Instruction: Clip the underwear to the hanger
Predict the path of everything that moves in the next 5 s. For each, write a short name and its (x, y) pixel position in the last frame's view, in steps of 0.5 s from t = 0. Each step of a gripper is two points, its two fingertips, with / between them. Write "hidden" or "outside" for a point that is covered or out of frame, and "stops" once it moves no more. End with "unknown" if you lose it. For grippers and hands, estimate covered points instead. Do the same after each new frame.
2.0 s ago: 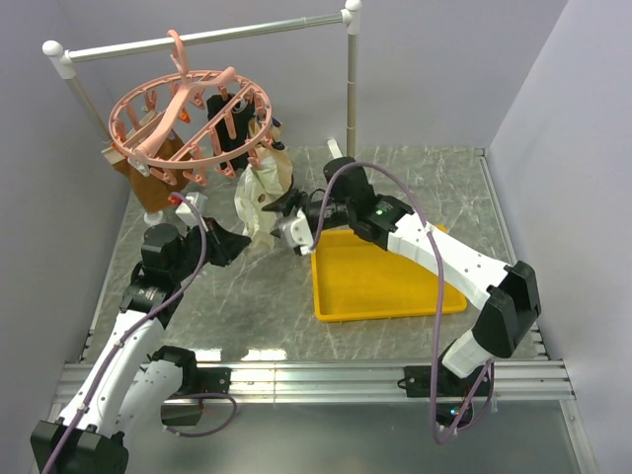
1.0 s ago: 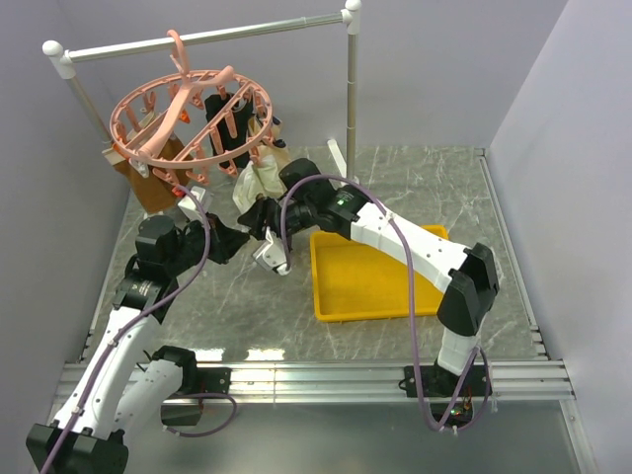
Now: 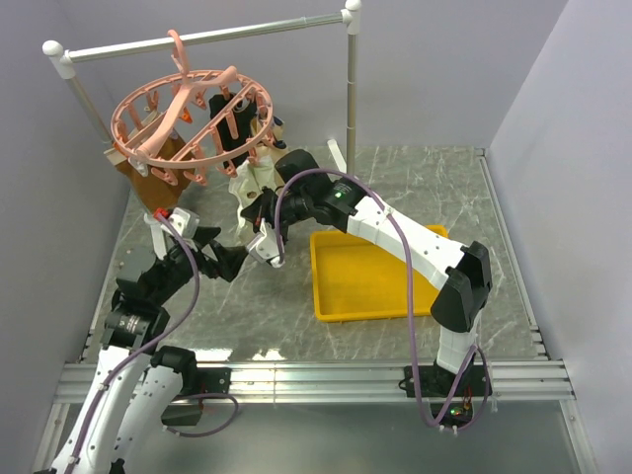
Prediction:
robot's left gripper: (220, 229)/(249, 245) (227, 219)/(253, 237) (237, 225)/(240, 228) (238, 230)/(238, 230) (229, 226)/(229, 226) (239, 237)/(240, 237) (241, 238)/(241, 239) (241, 240)/(241, 240) (242, 239)/(242, 240) (227, 229)/(238, 240) (217, 222)/(242, 249)
robot's right gripper: (242, 215)/(242, 215) (241, 217)/(241, 217) (240, 216)/(240, 216) (248, 219)/(237, 201) (262, 195)/(260, 177) (257, 215)/(251, 200) (243, 233)/(233, 222) (245, 231)/(232, 220) (237, 227)/(236, 226) (237, 224)/(237, 224) (234, 222)/(234, 222)

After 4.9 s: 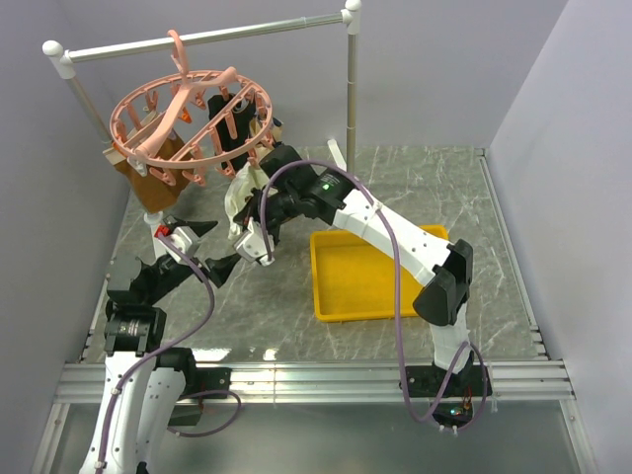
pale cream underwear: (250, 197) (245, 196) (244, 195) (244, 194) (242, 194) (243, 199) (237, 206) (238, 207) (242, 205) (242, 204) (245, 199)
robot's left gripper: (217, 222)/(243, 249) (222, 222)/(238, 237) (216, 223)/(232, 234) (222, 226)/(228, 230) (222, 230)/(222, 230) (220, 224)/(220, 224) (213, 229)/(213, 229) (216, 227)/(216, 227) (216, 230)/(216, 230) (216, 230)/(216, 230) (219, 217)/(219, 217)
robot's right gripper: (234, 222)/(234, 222) (228, 224)/(228, 224) (227, 221)/(227, 221) (226, 220)/(226, 220) (233, 223)/(220, 201) (233, 172)/(237, 156) (212, 184)/(215, 177) (199, 190)/(212, 178) (193, 188)/(208, 179) (212, 164)/(225, 158) (239, 141)/(252, 137)

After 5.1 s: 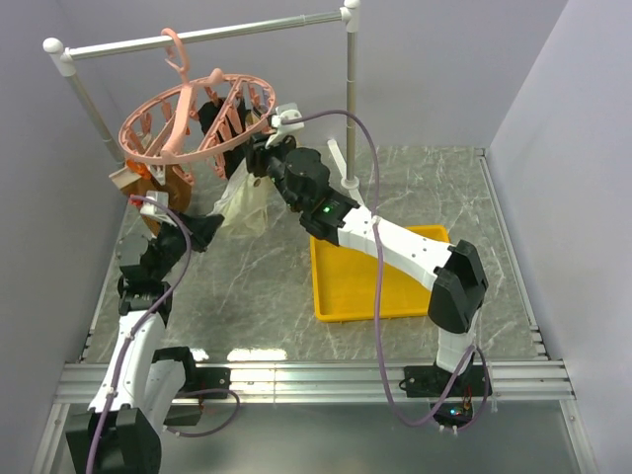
pale cream underwear: (245, 199) (243, 188) (248, 179) (249, 176) (250, 175) (251, 174) (254, 176) (254, 176) (252, 177) (255, 178) (258, 177)
robot's left gripper: (221, 215)/(221, 215) (225, 195)/(225, 195) (226, 170)/(226, 170) (228, 169)/(228, 169) (228, 169)/(228, 169) (229, 169)/(229, 169) (232, 170)/(232, 170) (232, 170)/(232, 170) (233, 178)/(233, 178) (235, 199)/(235, 199) (249, 189)/(249, 189)
robot's right gripper: (243, 139)/(256, 135) (259, 135)/(271, 131) (260, 150)/(271, 145) (246, 155)/(261, 142) (233, 161)/(257, 143) (230, 159)/(256, 141) (230, 155)/(252, 142) (236, 149)/(243, 145) (240, 146)/(244, 144) stops

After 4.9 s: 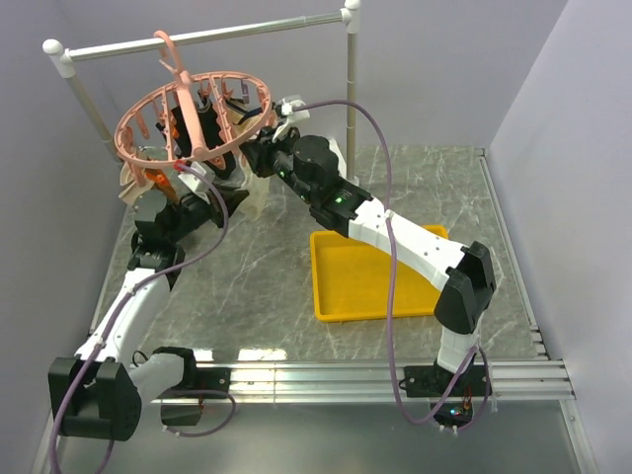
robot's left gripper: (247, 191)/(247, 191) (244, 182)/(244, 182) (243, 175)/(243, 175) (246, 176)/(246, 176) (245, 174)/(245, 174) (243, 170)/(243, 170) (247, 172)/(247, 172) (248, 169)/(248, 169) (247, 169)/(247, 169) (242, 169)/(242, 169) (235, 174)/(242, 176)
robot's right gripper: (242, 144)/(246, 142) (241, 138)/(246, 138) (245, 144)/(250, 144) (244, 144)/(249, 144) (242, 149)/(247, 149) (245, 146)/(250, 146) (246, 146)/(251, 146) (246, 145)/(251, 145) (245, 146)/(250, 146) (234, 150)/(258, 150) (234, 156)/(267, 155)

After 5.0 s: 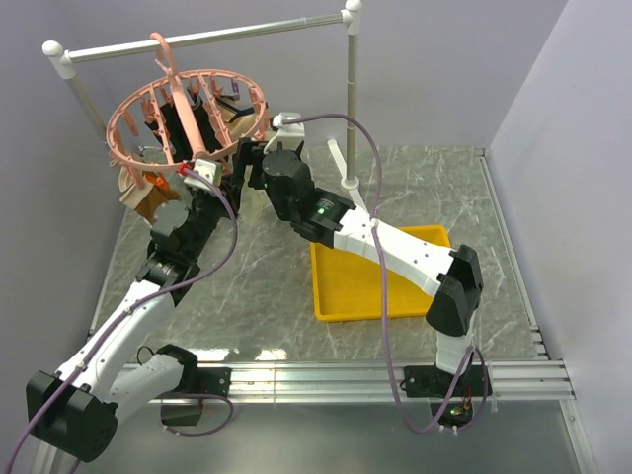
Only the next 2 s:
robot's left gripper: (234, 174)/(242, 177) (214, 186)/(242, 194) (220, 228)/(252, 243) (212, 226)/(245, 242) (211, 231)/(243, 245)
robot's right gripper: (235, 156)/(268, 156) (242, 177)/(278, 168) (284, 187)/(317, 172) (387, 197)/(421, 191) (433, 229)/(471, 224)

